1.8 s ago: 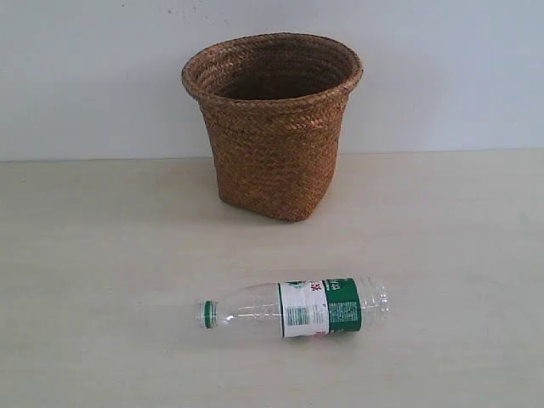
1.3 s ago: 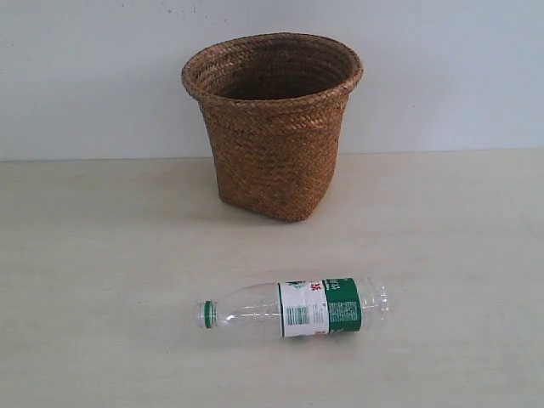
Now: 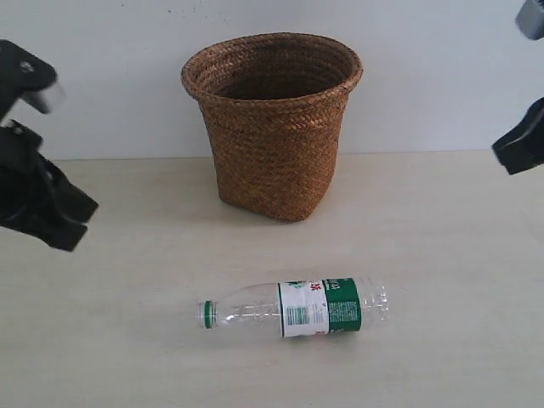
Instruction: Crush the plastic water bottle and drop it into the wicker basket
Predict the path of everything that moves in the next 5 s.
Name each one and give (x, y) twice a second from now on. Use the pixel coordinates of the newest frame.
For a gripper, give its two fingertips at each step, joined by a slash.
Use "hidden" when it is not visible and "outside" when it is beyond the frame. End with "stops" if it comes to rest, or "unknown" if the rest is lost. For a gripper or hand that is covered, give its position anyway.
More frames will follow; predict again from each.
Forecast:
clear plastic water bottle: (301, 309) (301, 309) (301, 308) (300, 307) (300, 309) (303, 313) (302, 308) (301, 307) (295, 298) (290, 289) (294, 295)
robot's left gripper: (90, 207)/(93, 209) (180, 245)/(187, 300) (225, 272)/(219, 340) (237, 304)/(236, 333) (238, 305)/(236, 334) (238, 313)/(235, 342) (237, 306)/(238, 334) (237, 305)/(238, 333) (235, 301)/(236, 329) (234, 297)/(236, 324) (236, 294)/(239, 321)
robot's right gripper: (490, 160)/(491, 160) (377, 223)/(377, 222) (346, 248)/(347, 248) (345, 245)/(346, 245) (322, 273)/(323, 273) (323, 291)/(323, 291) (315, 244)/(316, 244) (315, 297)/(316, 297) (312, 292)/(312, 292) (309, 291)/(309, 291) (311, 300)/(311, 300)

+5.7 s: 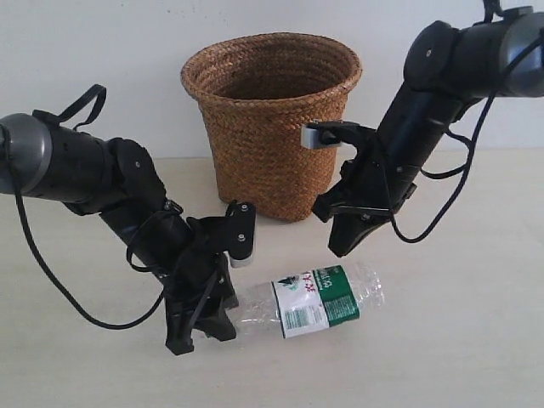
clear plastic water bottle: (299, 304) (304, 317) (305, 320) (306, 321) (306, 323) (306, 325) (305, 325) (302, 308) (300, 309) (300, 312) (300, 315)
robot's left gripper: (233, 311)/(229, 340) (241, 315)/(235, 345) (243, 315)/(239, 344) (244, 315)/(239, 344) (247, 314)/(243, 344) (238, 315)/(237, 344) (225, 323)/(226, 350) (216, 320)/(216, 346) (213, 320)/(212, 346) (213, 318)/(212, 345) (217, 316)/(218, 342)
robot's right gripper: (332, 249)/(333, 249) (315, 284)/(316, 284) (307, 279)/(307, 279) (300, 300)/(301, 300) (305, 333)/(306, 332) (310, 331)/(310, 331) (313, 330)/(314, 330) (339, 287)/(340, 287) (345, 275)/(345, 275) (344, 305)/(344, 305) (349, 322)/(349, 322)

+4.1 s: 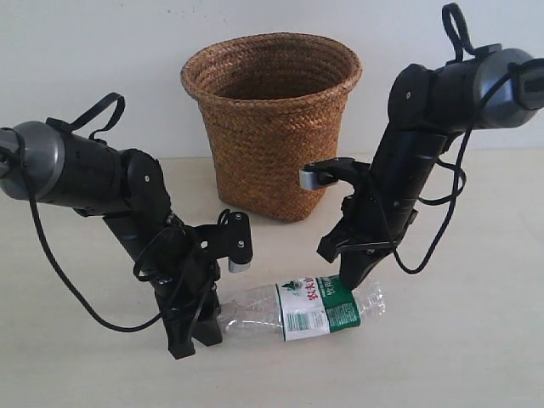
clear plastic water bottle: (299, 309) (300, 312) (300, 315) (301, 310) (301, 306) (300, 308) (299, 310) (299, 310) (303, 302) (305, 294) (321, 247)
robot's left gripper: (213, 320)/(212, 346) (213, 318)/(212, 345) (218, 315)/(219, 341) (221, 314)/(223, 340) (219, 313)/(220, 339) (219, 313)/(220, 339) (220, 312)/(222, 337) (221, 312)/(223, 337) (222, 310)/(225, 335) (220, 311)/(223, 336) (224, 239)/(219, 269)
robot's right gripper: (346, 284)/(346, 284) (347, 307)/(348, 307) (350, 324)/(350, 324) (347, 300)/(347, 300) (309, 275)/(309, 275) (288, 295)/(288, 294) (295, 314)/(295, 314) (297, 318)/(297, 318) (319, 281)/(320, 281) (379, 202)/(379, 202) (443, 256)/(444, 255)

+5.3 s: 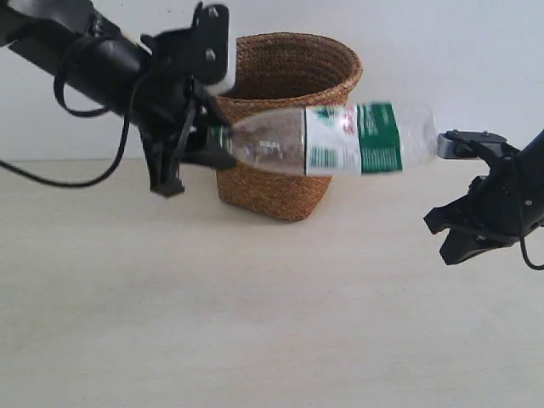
clear plastic water bottle: (328, 140) (259, 99) hidden hidden hidden hidden hidden hidden hidden hidden hidden
robot's left gripper: (231, 141)/(231, 170) (199, 11)/(231, 78) (210, 15)/(213, 20) (128, 95)/(130, 97) (53, 167)/(56, 169) outside outside outside outside outside outside
robot's right gripper: (442, 260)/(442, 260) (437, 251)/(438, 251) (438, 228)/(439, 228) (512, 203)/(512, 203) outside outside outside outside stops

